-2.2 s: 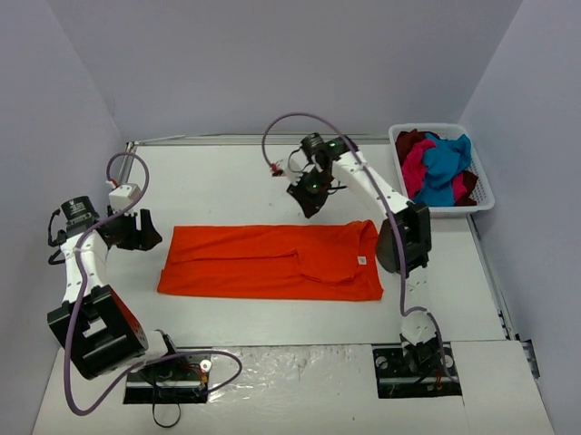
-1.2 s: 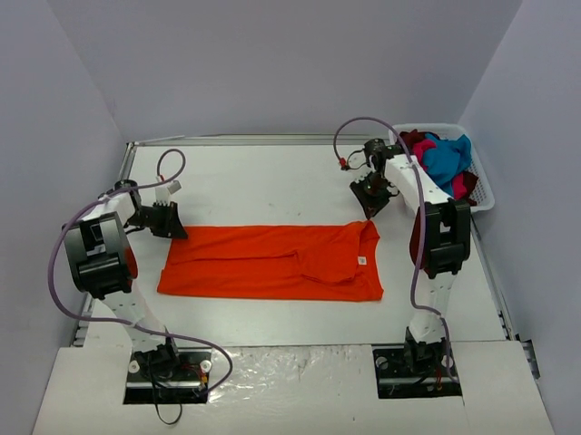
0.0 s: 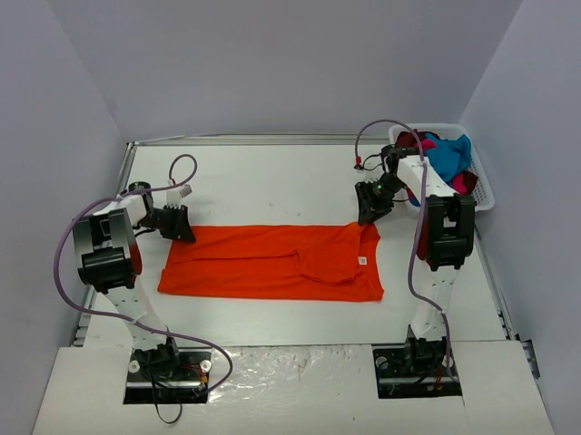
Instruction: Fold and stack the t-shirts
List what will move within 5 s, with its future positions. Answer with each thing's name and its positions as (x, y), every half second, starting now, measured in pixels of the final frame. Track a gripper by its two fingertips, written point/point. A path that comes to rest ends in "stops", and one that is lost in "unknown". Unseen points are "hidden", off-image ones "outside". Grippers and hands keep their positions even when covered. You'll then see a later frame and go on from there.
orange t-shirt: (273, 262) (273, 262) (273, 262) (276, 258) (281, 249) (286, 236) (280, 236) (279, 237) (279, 237) (275, 236) (274, 220)
robot's left gripper: (196, 241)/(196, 241) (196, 241)/(196, 241) (196, 241)/(196, 241) (196, 241)/(196, 241) (196, 245)/(196, 245) (175, 239)/(175, 240) (161, 229)/(163, 230) (153, 229)/(166, 233) (149, 230)/(166, 235) (146, 229)/(164, 234) (139, 233)/(159, 237)
robot's right gripper: (360, 225)/(365, 224) (358, 230)/(363, 229) (366, 235)/(369, 234) (367, 228)/(369, 228) (365, 206)/(367, 206) (345, 172)/(346, 171) (332, 156)/(333, 155) (343, 198)/(343, 198) (344, 223)/(344, 223) (339, 222)/(339, 222) (316, 174)/(316, 174)

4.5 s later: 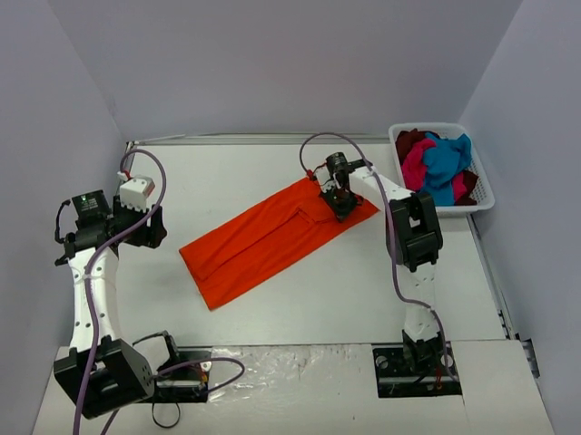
orange t-shirt: (275, 236) (274, 219) (274, 210) (275, 209) (275, 209) (275, 209) (276, 209) (289, 203) (298, 202) (303, 203) (304, 204)
robot's left gripper: (146, 229)/(164, 234) (139, 233)/(159, 237) (137, 235)/(157, 239) (140, 232)/(161, 236) (131, 228)/(156, 232) (125, 231)/(151, 233) (126, 230)/(152, 233) (131, 229)/(157, 232) (136, 229)/(161, 233) (140, 228)/(166, 234) (171, 214)/(196, 226)
robot's right gripper: (339, 222)/(339, 222) (316, 174)/(316, 174) (321, 162)/(321, 162) (313, 159)/(313, 159) (277, 231)/(277, 231) (271, 261)/(271, 261) (274, 267)/(274, 267) (305, 253)/(305, 253) (321, 254)/(321, 254) (330, 258)/(330, 258) (321, 250)/(326, 241)

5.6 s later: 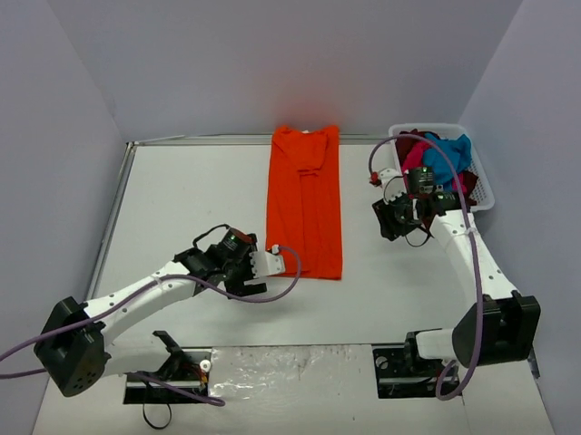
robot's left gripper: (236, 253)/(243, 284) (255, 256)/(260, 286) (261, 262)/(264, 289) (265, 266)/(266, 276) (266, 266)/(267, 274) (268, 271)/(268, 271) (271, 274)/(271, 274) (272, 274)/(272, 274) (267, 274)/(267, 274) stops
robot's right gripper: (383, 233)/(390, 229) (395, 242)/(402, 240) (396, 241)/(404, 239) (397, 241)/(404, 239) (397, 241)/(404, 239) (397, 241)/(404, 239) (390, 240)/(398, 237) (366, 260)/(370, 253) (343, 275)/(343, 269) (335, 286)/(335, 280) (334, 292)/(334, 285)

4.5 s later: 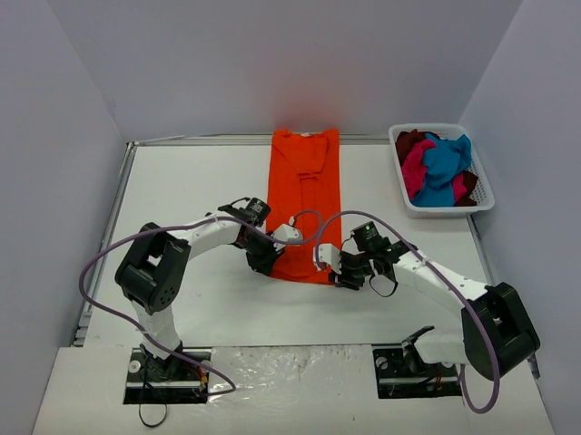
robot's left gripper: (268, 274)/(268, 274) (267, 275)/(267, 275) (267, 275)/(267, 275) (266, 277)/(266, 277) (266, 278)/(266, 278) (266, 278)/(266, 278) (266, 278)/(266, 278) (263, 279)/(263, 280) (260, 284)/(260, 284) (258, 287)/(258, 287) (260, 271)/(260, 271)
robot's right gripper: (335, 285)/(335, 279) (335, 291)/(334, 284) (332, 286)/(332, 283) (336, 284)/(336, 278) (337, 288)/(337, 279) (337, 291)/(336, 282) (333, 287)/(333, 286) (334, 284)/(334, 284) (336, 285)/(336, 285) (336, 283)/(336, 283) (337, 263)/(337, 263)

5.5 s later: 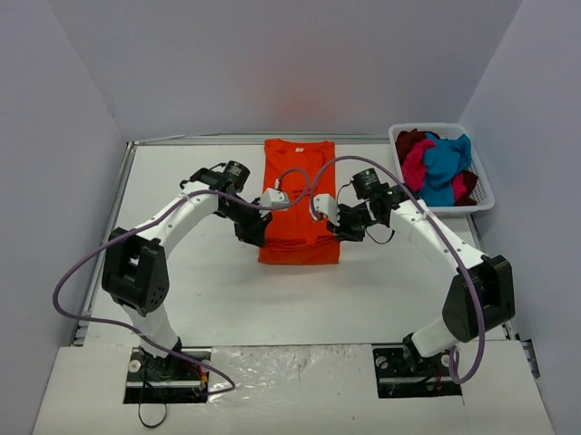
robot's left gripper: (262, 247)/(262, 247) (263, 224)/(263, 224) (263, 217)/(263, 217) (264, 214)/(264, 214) (267, 211)/(267, 211) (265, 206)/(267, 211) (261, 189)/(266, 200) (248, 223)/(254, 243) (253, 242)/(258, 260) (261, 245)/(263, 253) (265, 244)/(266, 248)
robot's right gripper: (335, 239)/(335, 239) (335, 219)/(335, 219) (333, 207)/(333, 207) (332, 205)/(332, 205) (334, 206)/(334, 206) (332, 202)/(332, 199) (332, 191)/(334, 183) (346, 220)/(349, 210) (347, 251)/(351, 241) (344, 254)/(347, 245) (343, 254)/(346, 245)

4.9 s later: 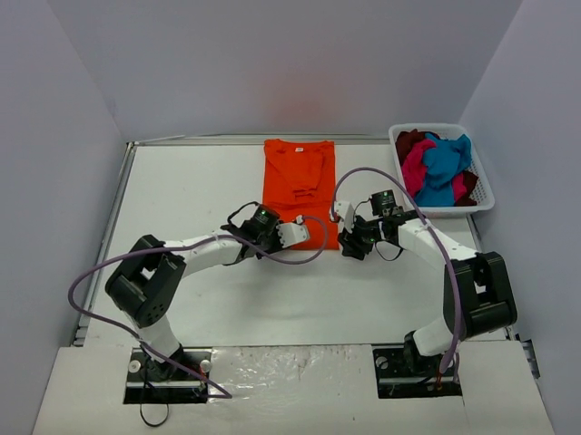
robot's left gripper: (266, 241)/(268, 246) (262, 247)/(263, 252) (264, 246)/(264, 248) (262, 249)/(262, 249) (261, 251)/(261, 251) (263, 254)/(263, 254) (262, 255)/(262, 255) stops
robot's right gripper: (343, 254)/(346, 245) (343, 253)/(346, 244) (343, 253)/(347, 244) (344, 251)/(347, 243) (338, 249)/(340, 242) (328, 265)/(329, 257) (329, 267)/(329, 259) (328, 256)/(329, 249) (330, 261)/(330, 254) (330, 261)/(331, 255) (330, 256)/(330, 256)

